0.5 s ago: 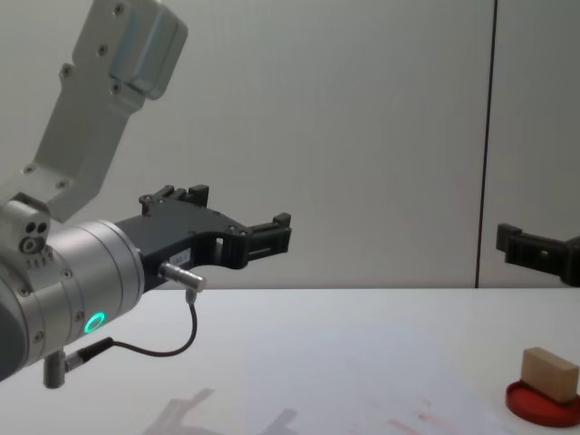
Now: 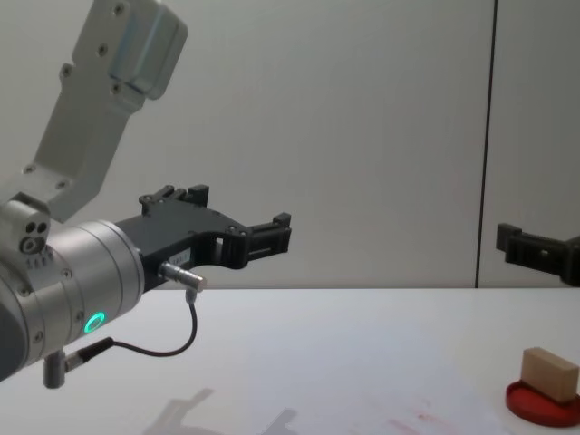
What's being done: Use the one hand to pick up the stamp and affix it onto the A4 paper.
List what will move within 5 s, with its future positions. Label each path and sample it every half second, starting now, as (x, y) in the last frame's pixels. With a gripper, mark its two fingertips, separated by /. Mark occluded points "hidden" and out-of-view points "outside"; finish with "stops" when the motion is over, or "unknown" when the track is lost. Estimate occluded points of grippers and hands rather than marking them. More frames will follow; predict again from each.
wooden block stamp: (549, 375) (549, 375) (549, 375) (549, 375) (549, 375) (541, 364) (533, 354) (478, 329) (407, 339) (346, 363) (312, 395)
robot's right gripper: (498, 237)/(578, 222) (506, 266)/outside (526, 324)/outside (526, 355)/outside (526, 376)/(578, 359) (538, 378)/(562, 370) (539, 361)/(553, 356) (482, 330)/(496, 323) (408, 337)/(422, 330) (344, 364)/(358, 356) (310, 395)/(324, 386)

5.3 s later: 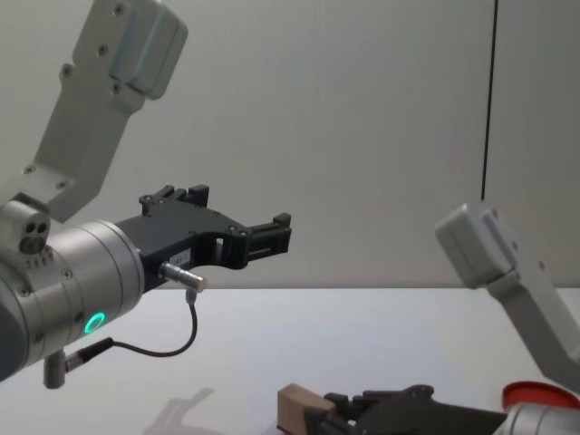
wooden block stamp: (305, 416) (313, 413) (320, 410) (382, 344) (467, 317) (518, 329) (542, 345) (552, 355) (555, 368) (556, 385) (560, 387)
robot's right gripper: (306, 417)/(321, 407) (304, 433)/(318, 424) (313, 428)/(327, 418) (380, 334)/(394, 327) (474, 310)/(487, 305) (529, 332)/(542, 325) (546, 347)/(559, 340) (555, 357)/(568, 350) (558, 368)/(570, 361) (552, 380)/(571, 368) (536, 364)/outside

